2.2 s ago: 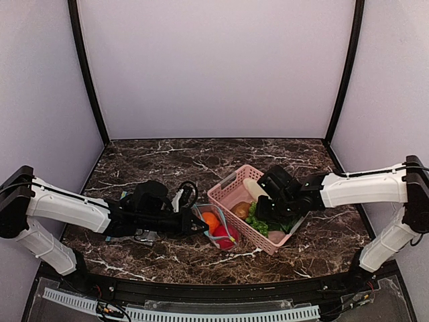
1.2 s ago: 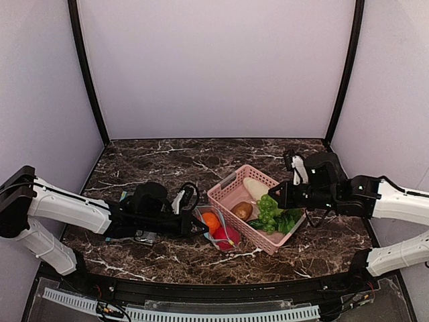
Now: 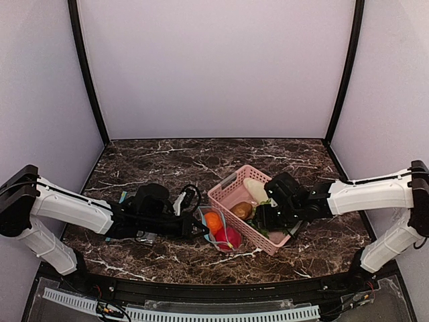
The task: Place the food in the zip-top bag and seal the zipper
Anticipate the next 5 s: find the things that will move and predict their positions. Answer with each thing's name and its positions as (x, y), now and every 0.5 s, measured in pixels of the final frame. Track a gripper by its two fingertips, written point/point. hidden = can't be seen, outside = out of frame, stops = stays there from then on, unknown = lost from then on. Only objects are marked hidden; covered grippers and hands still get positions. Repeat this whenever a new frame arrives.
green grape bunch: (261, 217) (261, 206) (250, 197) (220, 197) (212, 212) (216, 222) (217, 227) (217, 228) (217, 225) stops
robot's right gripper: (254, 220)/(271, 220) (258, 214)/(260, 214) (257, 188)/(259, 188) (215, 199)/(217, 199) (209, 211)/(211, 210) (221, 225)/(222, 224) (218, 232)/(220, 231) (220, 232)/(222, 231) (215, 229)/(231, 222) (214, 223)/(228, 217) (211, 212)/(220, 209)

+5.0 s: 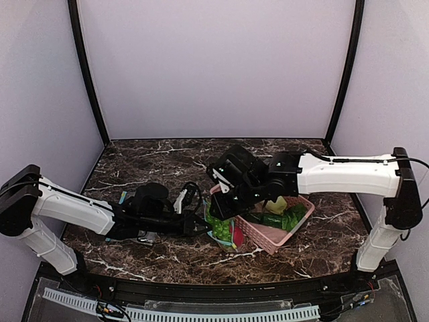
green grape bunch: (219, 225) (217, 224) (216, 224) (215, 224) (216, 223) (214, 217) (211, 204) (204, 216) (200, 228) (201, 233) (202, 233)
clear zip-top bag with blue zipper: (223, 227) (222, 227) (221, 227) (221, 227) (221, 227) (219, 221) (216, 206) (212, 220) (209, 228) (212, 232) (213, 231)
orange fruit: hidden hidden hidden hidden hidden hidden (216, 195) (209, 208) (202, 216) stops
red apple: (233, 236) (233, 235) (233, 234) (232, 234) (232, 235) (231, 230) (228, 219) (222, 233) (221, 234) (225, 235) (226, 234)
robot's left gripper: (211, 228)/(211, 228) (211, 229)/(211, 229) (209, 231)/(209, 231) (208, 228)/(208, 228) (208, 228)/(208, 228) (208, 228)/(208, 228) (200, 206)/(200, 206) (191, 219)/(197, 218) (178, 214)/(194, 208) (185, 220)/(198, 215) (181, 215)/(197, 211)
robot's right gripper: (211, 212)/(219, 209) (220, 222)/(220, 221) (218, 224)/(218, 224) (216, 224)/(226, 221) (219, 215)/(232, 211) (226, 217)/(232, 216) (224, 199)/(224, 199) (214, 214)/(214, 214) (207, 218)/(208, 218) stops

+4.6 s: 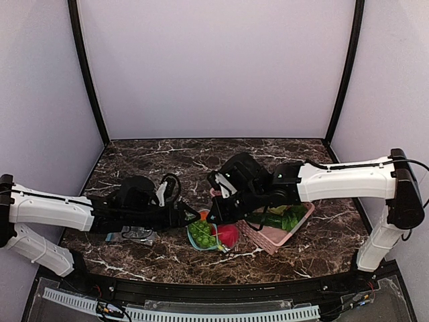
green grape bunch: (202, 234) (202, 232) (203, 232) (207, 234) (205, 236) (199, 233) (199, 231) (202, 231) (206, 230) (210, 229) (211, 229)
robot's left gripper: (185, 221)/(200, 216) (180, 219)/(195, 214) (184, 226)/(192, 223) (197, 223)/(202, 221) (197, 221)/(204, 218) (175, 224)/(188, 219) (179, 244)/(188, 240) (189, 243)/(193, 241) (198, 230)/(198, 230) (203, 232)/(204, 232) (202, 232)/(202, 232)
robot's right gripper: (207, 220)/(208, 220) (209, 217)/(210, 217) (209, 218)/(209, 218) (206, 220)/(207, 220) (206, 220)/(207, 220) (209, 221)/(209, 221) (207, 218)/(207, 218) (207, 218)/(207, 218) (224, 217)/(231, 217) (215, 208)/(227, 205) (203, 226)/(209, 224)

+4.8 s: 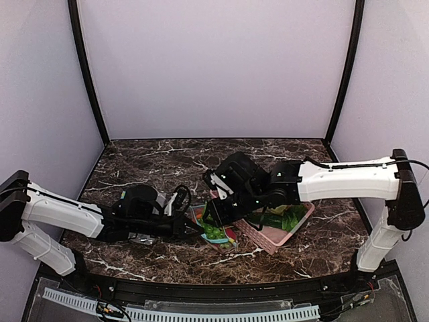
green grape bunch: (212, 229) (210, 228) (208, 228) (209, 228) (206, 224) (206, 223) (206, 223) (206, 223) (210, 224) (208, 223) (207, 222)
clear zip-top bag with blue zipper: (215, 229) (212, 228) (209, 227) (210, 228) (208, 226) (208, 225) (208, 225) (208, 225) (211, 224) (209, 225) (207, 225)
robot's right gripper: (204, 220)/(213, 217) (200, 228)/(206, 226) (201, 230)/(207, 229) (201, 230)/(213, 226) (223, 227)/(238, 221) (218, 222)/(228, 221) (215, 226)/(222, 225) (215, 227)/(216, 227) (201, 228)/(203, 227) (197, 219)/(215, 214) (224, 237)/(237, 231)

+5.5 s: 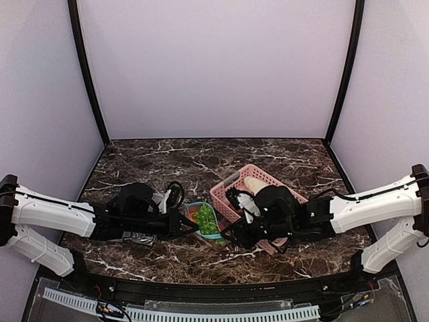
red apple: (219, 232) (218, 232) (218, 232) (217, 233) (215, 237) (214, 240) (215, 241) (215, 240) hidden hidden (214, 240)
robot's left gripper: (198, 228)/(198, 228) (197, 228)/(197, 228) (195, 228)/(196, 228) (195, 228)/(195, 228) (191, 228)/(198, 226) (192, 198)/(202, 213) (214, 218)/(215, 233) (227, 235)/(226, 248) (232, 237)/(232, 246) (219, 248)/(219, 255) (203, 203)/(208, 212)
robot's right gripper: (222, 234)/(229, 228) (224, 240)/(227, 237) (223, 242)/(226, 239) (223, 245)/(225, 242) (224, 245)/(224, 245) (224, 243)/(225, 243) (225, 243)/(225, 243) (225, 243)/(226, 243) (228, 243)/(228, 243) (226, 241)/(227, 241) (226, 240)/(226, 240)

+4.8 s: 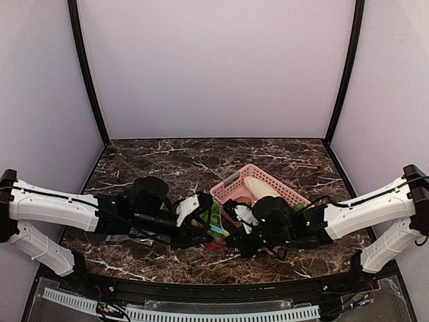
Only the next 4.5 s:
green grape bunch: (211, 221) (211, 220) (210, 220) (209, 219) (206, 219) (201, 220) (196, 229) (193, 231) stops
clear zip-top bag with blue zipper: (209, 225) (208, 225) (207, 225) (207, 225) (203, 227) (198, 230) (197, 234) stops
orange fruit: (199, 225) (197, 225) (197, 224) (196, 224) (191, 230) (183, 240) (181, 237) (180, 233) stops
red apple: (214, 240) (214, 240) (213, 240) (213, 239) (211, 238) (207, 238) stops
robot's left gripper: (210, 228)/(212, 238) (200, 185)/(209, 191) (200, 193)/(208, 198) (200, 200)/(203, 202) (185, 209)/(185, 209) (182, 220)/(183, 221) (177, 227)/(177, 227) (175, 223)/(175, 223) stops
robot's right gripper: (226, 240)/(226, 240) (226, 241)/(226, 240) (225, 241)/(225, 241) (225, 241)/(226, 241) (230, 232)/(230, 231) (227, 212)/(229, 211) (233, 217)/(244, 214) (231, 229)/(241, 233) (224, 229)/(233, 237) (219, 237)/(229, 247)

